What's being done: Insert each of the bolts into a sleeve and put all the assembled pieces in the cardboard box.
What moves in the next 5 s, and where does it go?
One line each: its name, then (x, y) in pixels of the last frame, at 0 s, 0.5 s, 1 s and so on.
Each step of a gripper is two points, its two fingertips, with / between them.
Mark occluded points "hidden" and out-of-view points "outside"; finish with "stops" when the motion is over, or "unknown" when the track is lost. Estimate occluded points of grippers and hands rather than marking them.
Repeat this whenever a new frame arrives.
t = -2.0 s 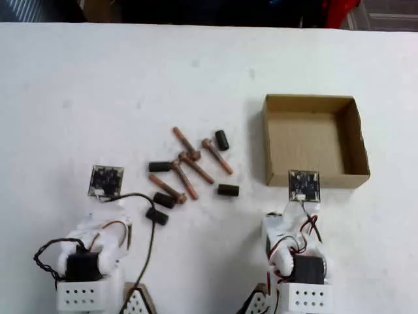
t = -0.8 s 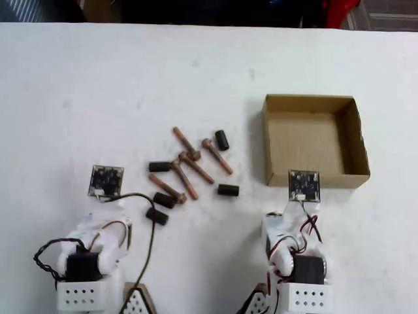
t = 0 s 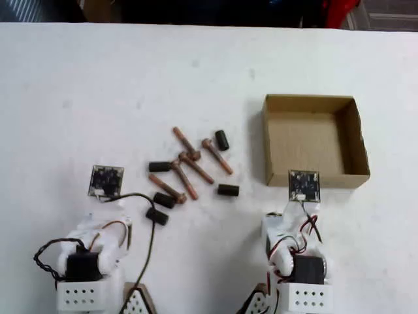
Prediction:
right gripper: (280, 215)/(285, 215) (280, 215)/(285, 215) (280, 215)/(285, 215) (277, 214)/(282, 214) (257, 205)/(263, 205) (257, 214)/(263, 213) (259, 199)/(264, 197) (270, 198)/(276, 196) (274, 178)/(282, 174) (242, 153)/(256, 146) (216, 142)/(235, 134)

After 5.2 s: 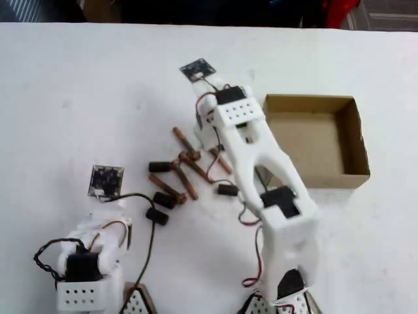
black sleeve: (222, 140) (222, 140) (222, 140) (225, 139) hidden hidden (252, 154) (253, 162) (249, 160) (247, 160) (246, 159)
left gripper: (112, 219)/(118, 219) (112, 219)/(118, 219) (112, 219)/(118, 219) (112, 219)/(118, 219) (112, 219)/(118, 219) (112, 219)/(118, 219) (112, 219)/(118, 219) (112, 219)/(118, 219) (112, 219)/(118, 219) (111, 218)/(116, 218) (102, 206)/(107, 206)
right gripper: (210, 141)/(230, 134) (212, 141)/(231, 135) (214, 141)/(232, 136) (217, 139)/(231, 135) (229, 126)/(243, 122) (247, 129)/(260, 124) (249, 152)/(262, 146) (245, 166)/(259, 160) (241, 161)/(256, 156) (239, 158)/(254, 154) (238, 156)/(253, 152)

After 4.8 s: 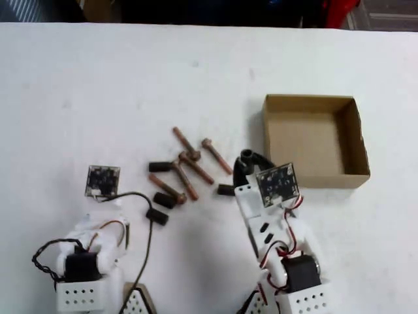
left gripper: (110, 218)/(115, 218) (91, 188)/(96, 189) (86, 179)/(90, 180) (74, 167)/(78, 168) (117, 160)/(122, 162) (168, 156)/(174, 157) (167, 163)/(182, 160) (166, 167)/(219, 157) (157, 169)/(199, 154) (161, 170)/(189, 154) (163, 175)/(187, 158)

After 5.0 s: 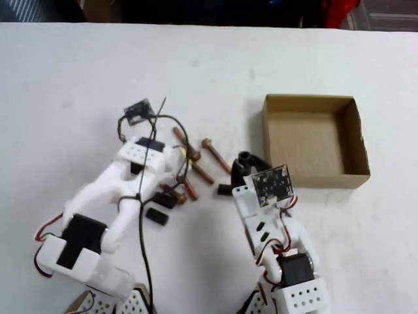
black sleeve: (244, 163) (244, 163) (244, 163) (244, 165) (244, 165) (222, 167) (204, 169) (201, 169) (201, 169) (193, 171) (193, 171)
copper bolt: (184, 179) (177, 182) (179, 178) (177, 177) hidden (182, 139) (175, 115) (166, 106) (180, 122) (180, 122) (187, 128)
left gripper: (163, 175)/(187, 158) (167, 172)/(177, 166) (170, 169)/(181, 166) (171, 167)/(183, 167) (176, 157)/(187, 159) (177, 134)/(187, 136) (169, 113)/(180, 113) (160, 108)/(172, 110) (174, 124)/(185, 126) (174, 124)/(185, 126) (182, 128)/(193, 132)
right gripper: (236, 160)/(251, 156) (236, 160)/(251, 156) (236, 160)/(251, 156) (235, 162)/(251, 157) (235, 162)/(251, 158) (213, 166)/(227, 159) (194, 168)/(208, 160) (191, 167)/(205, 159) (191, 167)/(205, 159) (184, 171)/(198, 161) (184, 171)/(198, 161)

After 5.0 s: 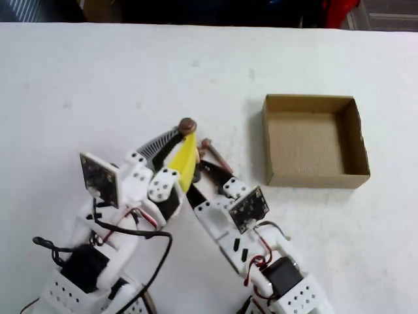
black sleeve: (193, 171) (193, 171) (194, 171) (197, 169) hidden (199, 168) (197, 169) (212, 167) (227, 165) hidden hidden
copper bolt: (187, 128) (187, 128) (187, 130) (186, 130) (195, 146) (198, 152) (196, 158) (211, 158) (231, 154) (256, 139) (280, 125)
left gripper: (182, 128)/(193, 132) (181, 129)/(193, 133) (181, 130)/(193, 134) (180, 130)/(192, 134) (188, 148)/(201, 150) (190, 153)/(214, 159) (180, 144)/(217, 157) (153, 140)/(175, 147) (128, 142)/(132, 143) (126, 162)/(131, 163) (124, 183)/(129, 184)
right gripper: (184, 171)/(198, 161) (184, 171)/(198, 161) (184, 171)/(199, 160) (187, 168)/(202, 158) (189, 168)/(203, 159) (189, 168)/(204, 159) (188, 169)/(202, 159) (203, 164)/(217, 157) (223, 156)/(238, 151) (248, 139)/(263, 136) (273, 122)/(287, 121)

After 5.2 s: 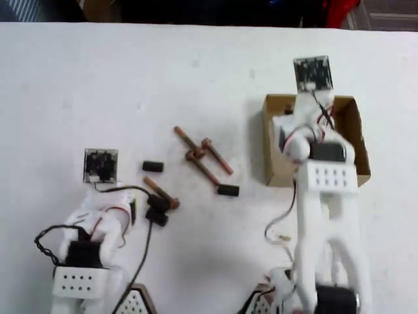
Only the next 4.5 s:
black sleeve: hidden hidden hidden (282, 135) (276, 133) hidden hidden hidden hidden (274, 134)
copper bolt: (289, 119) (287, 132) (284, 138) (283, 139) (277, 139) hidden hidden hidden hidden (274, 140)
left gripper: (123, 191)/(129, 192) (124, 192)/(130, 193) (124, 192)/(130, 193) (122, 192)/(128, 192) (117, 189)/(123, 189) (112, 185)/(118, 185) (103, 179)/(108, 179) (92, 173)/(98, 173) (97, 179)/(102, 179) (105, 187)/(111, 187)
right gripper: (283, 116)/(297, 115) (280, 127)/(294, 126) (277, 132)/(292, 131) (278, 125)/(297, 123) (267, 114)/(286, 110) (243, 122)/(262, 116) (233, 131)/(251, 123) (231, 136)/(250, 127) (233, 162)/(245, 150) (235, 193)/(240, 177)

